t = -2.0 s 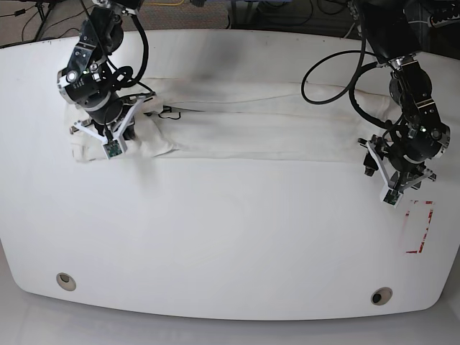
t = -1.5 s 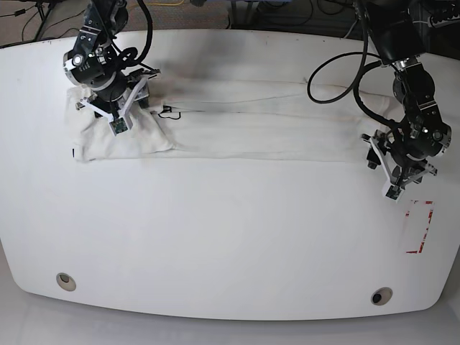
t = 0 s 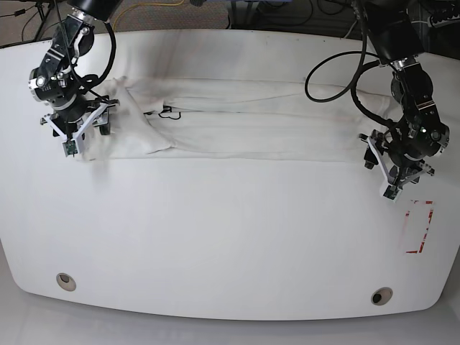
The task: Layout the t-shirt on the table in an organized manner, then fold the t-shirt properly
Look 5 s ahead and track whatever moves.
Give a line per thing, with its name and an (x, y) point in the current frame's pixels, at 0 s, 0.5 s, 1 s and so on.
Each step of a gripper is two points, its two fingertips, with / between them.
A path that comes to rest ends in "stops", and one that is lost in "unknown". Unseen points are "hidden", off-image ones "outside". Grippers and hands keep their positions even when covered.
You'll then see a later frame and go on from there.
white t-shirt: (227, 120) (227, 120) (227, 120) (227, 120) (227, 120) (227, 120) (223, 121) (216, 121) (203, 122) (197, 122) (190, 122)
robot's left gripper: (387, 178)/(368, 169) (387, 178)/(368, 170) (413, 170)/(393, 168) (407, 150)/(391, 150) (390, 130)/(375, 129) (386, 135)/(371, 133) (359, 139)/(356, 139) (342, 153)/(339, 151) (280, 155)/(277, 152) (237, 147)/(235, 144) (222, 141)/(219, 136)
robot's right gripper: (106, 136)/(85, 139) (118, 138)/(95, 143) (125, 122)/(121, 122) (122, 120)/(117, 120) stops

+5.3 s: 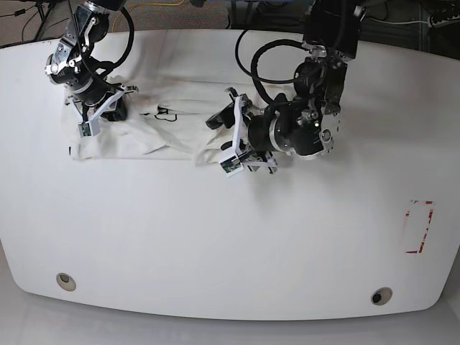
robot's left gripper: (222, 150)/(209, 129) (256, 183)/(241, 164) (275, 167)/(267, 159) (238, 143)/(234, 136) (220, 120)/(218, 111) (267, 161)/(262, 153) (271, 134)/(267, 126) (273, 134)/(269, 126) (279, 135)/(275, 127) stops
robot's right gripper: (122, 121)/(117, 122) (122, 121)/(117, 122) (122, 121)/(118, 122) (122, 121)/(118, 121) (122, 123)/(117, 123) (123, 124)/(118, 124) (122, 128)/(117, 129) (117, 153)/(84, 153) (85, 140)/(61, 130) (100, 132)/(78, 122) (82, 135)/(56, 128)

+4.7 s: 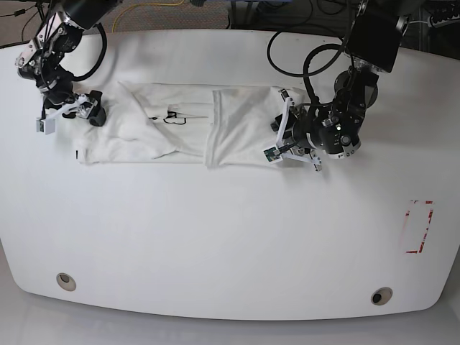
white t-shirt: (188, 124) (188, 124) (189, 125) (192, 125) (192, 126) (192, 131) (197, 135) (209, 136) (224, 139) (226, 140) (228, 141)
robot's left gripper: (279, 134)/(275, 127) (279, 134)/(275, 127) (279, 134)/(275, 127) (279, 134)/(275, 127) (279, 134)/(275, 127) (267, 134)/(263, 127) (235, 133)/(231, 126) (232, 135)/(228, 127) (233, 137)/(229, 130) (233, 137)/(229, 130) (247, 145)/(242, 138)
robot's right gripper: (98, 127)/(73, 119) (78, 140)/(54, 131) (102, 137)/(77, 130) (127, 138)/(102, 134) (111, 134)/(108, 134) (100, 152)/(95, 152) (134, 150)/(130, 151) (172, 166)/(168, 168) (205, 153)/(202, 155) (216, 145)/(200, 154) (219, 144)/(199, 156)

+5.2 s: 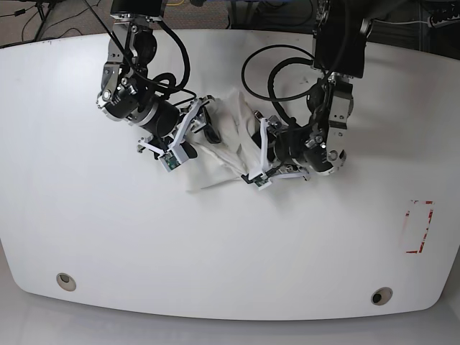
robot's left gripper: (260, 157)/(250, 145) (290, 174)/(276, 162) (390, 179)/(374, 171) (411, 172)/(396, 164) (407, 164)/(392, 157) (406, 155)/(391, 148) (405, 156)/(390, 148) (337, 159)/(323, 145) (255, 143)/(246, 130) (245, 126)/(236, 114) (278, 132)/(270, 121)
robot's right gripper: (217, 144)/(197, 156) (219, 144)/(198, 156) (221, 149)/(201, 161) (223, 154)/(211, 160) (252, 150)/(250, 152) (291, 128)/(269, 149) (245, 147)/(221, 165) (191, 174)/(187, 176) (192, 188)/(188, 190) (194, 181)/(191, 182) (185, 161)/(182, 162)

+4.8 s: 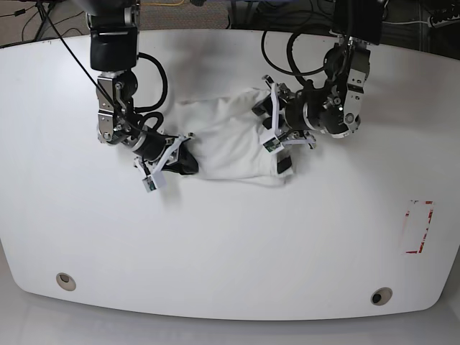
white t-shirt: (230, 138) (233, 134) (235, 136) (238, 137) (243, 137) (255, 140) (267, 142) (279, 142) (331, 141) (382, 140) (424, 136)
robot's left gripper: (266, 128)/(258, 117) (287, 149)/(279, 138) (275, 171)/(268, 159) (266, 204)/(259, 190) (252, 168)/(244, 155) (261, 164)/(253, 152) (249, 165)/(240, 153) (245, 152)/(235, 144) (293, 151)/(284, 143) (364, 147)/(356, 138) (406, 139)/(398, 131)
robot's right gripper: (191, 171)/(188, 172) (178, 140)/(175, 142) (185, 122)/(181, 123) (187, 141)/(184, 143) (190, 141)/(187, 142) (219, 133)/(215, 134) (199, 147)/(195, 148) (150, 152)/(146, 153) (143, 150)/(139, 150) (141, 155)/(137, 156) (141, 157)/(137, 158)

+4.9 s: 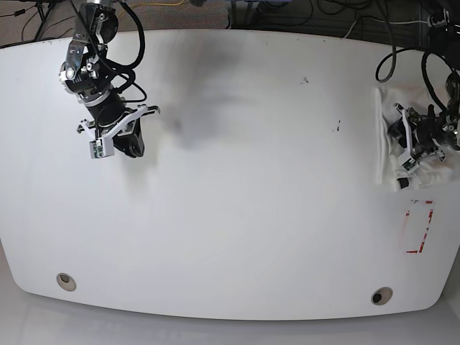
white t-shirt: (420, 138) (438, 129) (453, 122) stops
robot's left gripper: (400, 141)/(391, 133) (430, 131)/(422, 124) (446, 135)/(438, 127) (413, 180)/(404, 170) (350, 175)/(337, 168) (345, 110)/(331, 105) (352, 55)/(338, 51) outside outside outside (332, 10)/(324, 8)
robot's right gripper: (141, 157)/(137, 157) (141, 153)/(137, 154) (144, 147)/(140, 147) (140, 145)/(136, 146) (135, 140)/(131, 141) (139, 91)/(135, 92) (144, 49)/(140, 51) outside outside outside outside

